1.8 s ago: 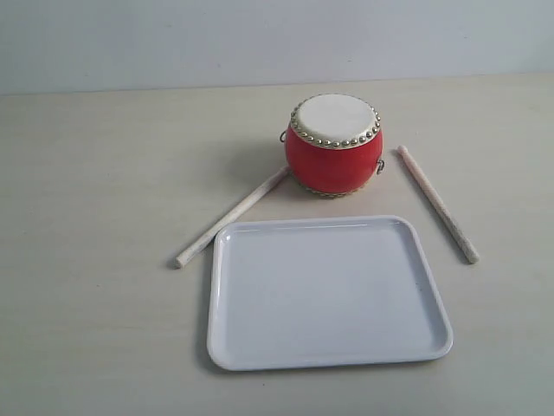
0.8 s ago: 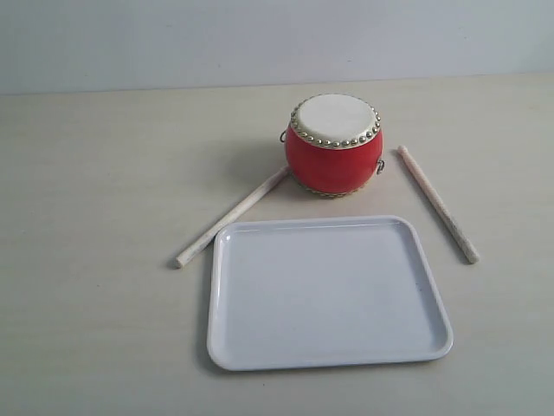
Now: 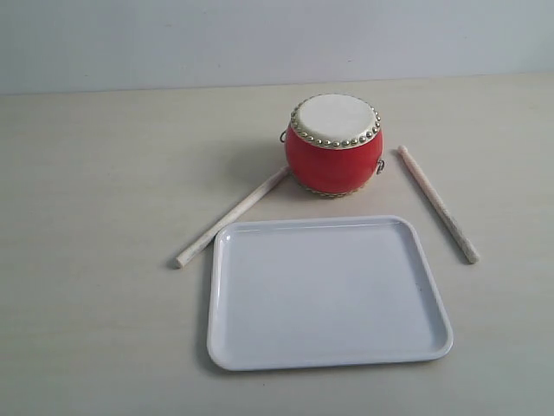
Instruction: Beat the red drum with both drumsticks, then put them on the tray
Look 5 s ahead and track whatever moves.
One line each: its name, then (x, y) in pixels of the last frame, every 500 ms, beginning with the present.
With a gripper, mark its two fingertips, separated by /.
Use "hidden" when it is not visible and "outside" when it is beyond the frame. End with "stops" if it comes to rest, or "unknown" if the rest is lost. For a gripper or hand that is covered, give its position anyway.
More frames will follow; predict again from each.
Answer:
wooden drumstick: (438, 205) (438, 205) (438, 205) (438, 205) (438, 205) (438, 205) (438, 205) (443, 195) (455, 170) (467, 145) (441, 110)
robot's right gripper: outside outside outside outside (478, 190)/(479, 190) (452, 213)/(479, 207) (445, 233)/(471, 227) (442, 234)/(468, 228) (447, 238)/(460, 236) (470, 200)/(484, 198) (428, 82)/(441, 81)

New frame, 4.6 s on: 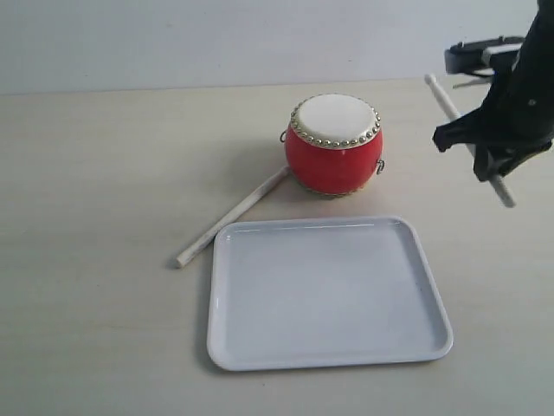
wooden drumstick: (469, 140) (434, 102) (399, 64) (374, 36) (388, 51) (397, 61) stops
robot's left gripper: outside outside outside outside outside (154, 169)/(160, 172) (195, 181)/(221, 199) (213, 187)/(238, 204) (220, 202)/(244, 219) (217, 209)/(240, 227) (215, 215)/(233, 229)
robot's right gripper: (481, 179)/(495, 176) (416, 70)/(428, 69) (368, 68)/(378, 64) (368, 62)/(378, 58) (385, 84)/(395, 79) (397, 95)/(407, 90) stops

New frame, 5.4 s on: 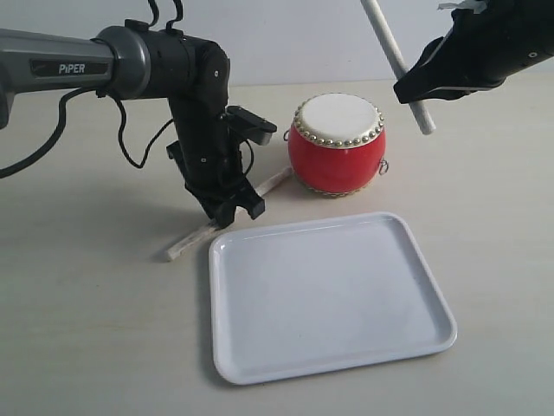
wooden drumstick: (397, 62) (406, 71) (442, 87) (443, 113) (418, 103) (435, 61) (439, 55) (423, 131) (440, 133) (486, 52) (394, 124)
wooden drumstick: (230, 213) (205, 158) (228, 144) (255, 139) (273, 149) (275, 138) (270, 157) (259, 122) (258, 127) (263, 199) (283, 91)
white tray: (329, 296) (329, 296) (329, 296) (329, 296) (329, 296) (329, 296) (327, 297) (326, 297) (322, 298) (314, 298) (313, 299)
robot's left gripper: (219, 218)/(228, 225) (192, 164)/(201, 172) (204, 140)/(215, 148) (248, 147)/(260, 155) (258, 154)/(270, 160) (259, 161)/(270, 168) (255, 203)/(266, 210) (252, 107)/(264, 114) (245, 103)/(258, 110) (251, 209)/(261, 217) (265, 113)/(278, 120)
robot's right gripper: (398, 96)/(408, 91) (403, 103)/(414, 100) (458, 126)/(472, 125) (445, 169)/(458, 165) (432, 143)/(446, 138) (452, 94)/(467, 89) (452, 94)/(467, 89) (440, 151)/(454, 147) (430, 214)/(443, 210) (482, 96)/(498, 91) (407, 181)/(420, 178)

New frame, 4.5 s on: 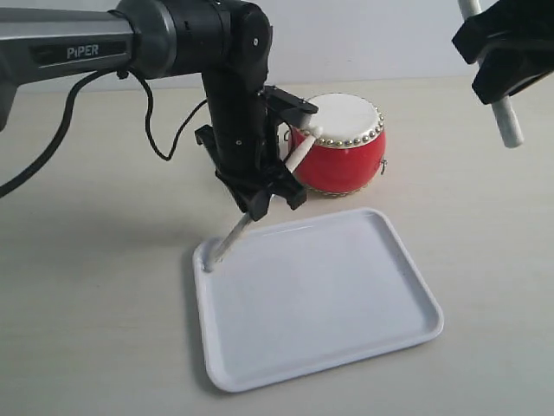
wooden drumstick: (486, 52) (394, 124) (426, 101) (464, 71) (452, 110) (421, 146) (463, 61) (432, 124) (397, 182) (422, 109) (379, 167)
wooden drumstick: (263, 199) (283, 91) (284, 117) (284, 148) (282, 125) (281, 102) (290, 159) (292, 91) (266, 23) (220, 36) (177, 67)
red drum: (337, 145) (337, 145) (337, 145) (340, 141) (345, 136) stops
robot's left gripper: (251, 209)/(261, 217) (265, 113)/(278, 120) (263, 87)/(276, 94) (265, 201)/(276, 208) (274, 135)/(286, 141) (266, 81)/(279, 88) (279, 189)/(289, 196) (284, 112)/(297, 118) (271, 11)/(286, 17) (227, 40)/(242, 48) (173, 83)/(188, 93)
robot's right gripper: (482, 96)/(498, 91) (407, 181)/(420, 178) (400, 236)/(411, 232) (486, 91)/(503, 86) (440, 141)/(454, 137) (407, 232)/(420, 229) (475, 83)/(491, 78) (421, 167)/(435, 164) (394, 256)/(406, 253) (420, 150)/(433, 146) (409, 235)/(417, 223)

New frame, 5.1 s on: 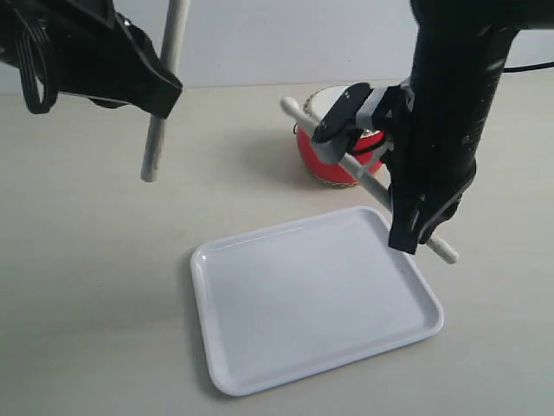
wooden drumstick: (370, 180) (329, 222) (281, 236) (280, 246) (282, 250) (286, 253) (291, 259) (294, 263) stops
wooden drumstick: (168, 74) (80, 62) (78, 57) (78, 59) (80, 62) (80, 62) (80, 61) (92, 61) (112, 62) (123, 63) (137, 65)
robot's left gripper: (161, 85)/(176, 95) (79, 82)/(95, 89) (76, 76)/(92, 84) (76, 78)/(92, 85) (78, 81)/(94, 89) (79, 81)/(94, 88) (79, 80)/(95, 87) (80, 79)/(96, 86) (109, 81)/(124, 89) (129, 75)/(140, 77) (151, 78)/(157, 75)
robot's right gripper: (414, 241)/(419, 228) (396, 226)/(390, 212) (342, 231)/(335, 219) (342, 239)/(335, 227) (341, 250)/(335, 237) (350, 253)/(345, 240) (353, 264)/(348, 251) (357, 274)/(344, 240) (322, 260)/(324, 213) (202, 193)/(230, 163) (162, 138)/(194, 112)

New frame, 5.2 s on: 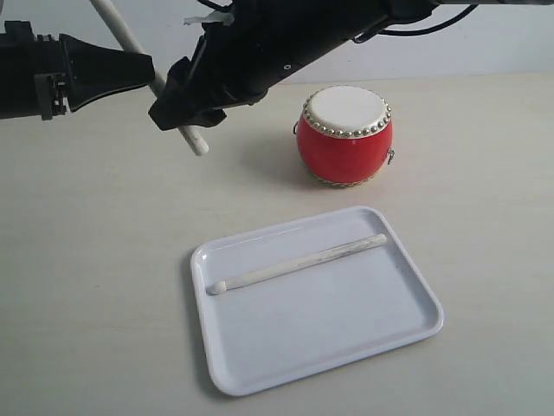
wooden drumstick: (144, 66) (147, 62) (148, 62) (194, 48) (307, 145) (320, 296) (318, 300) (316, 304) (315, 306) (318, 321) (319, 326)
robot's left gripper: (154, 73)/(159, 70) (158, 66)/(161, 62) (158, 67)/(162, 62) (120, 62)/(132, 44) (65, 56)/(77, 33) stops
robot's right gripper: (152, 125)/(186, 99) (155, 116)/(173, 104) (156, 118)/(166, 111) (199, 100)/(210, 93) (362, 178)/(364, 165) (400, 295)/(391, 282) (389, 320)/(381, 307) (379, 314)/(373, 301) (379, 315)/(373, 302) (383, 330)/(374, 309) (390, 331)/(375, 293)

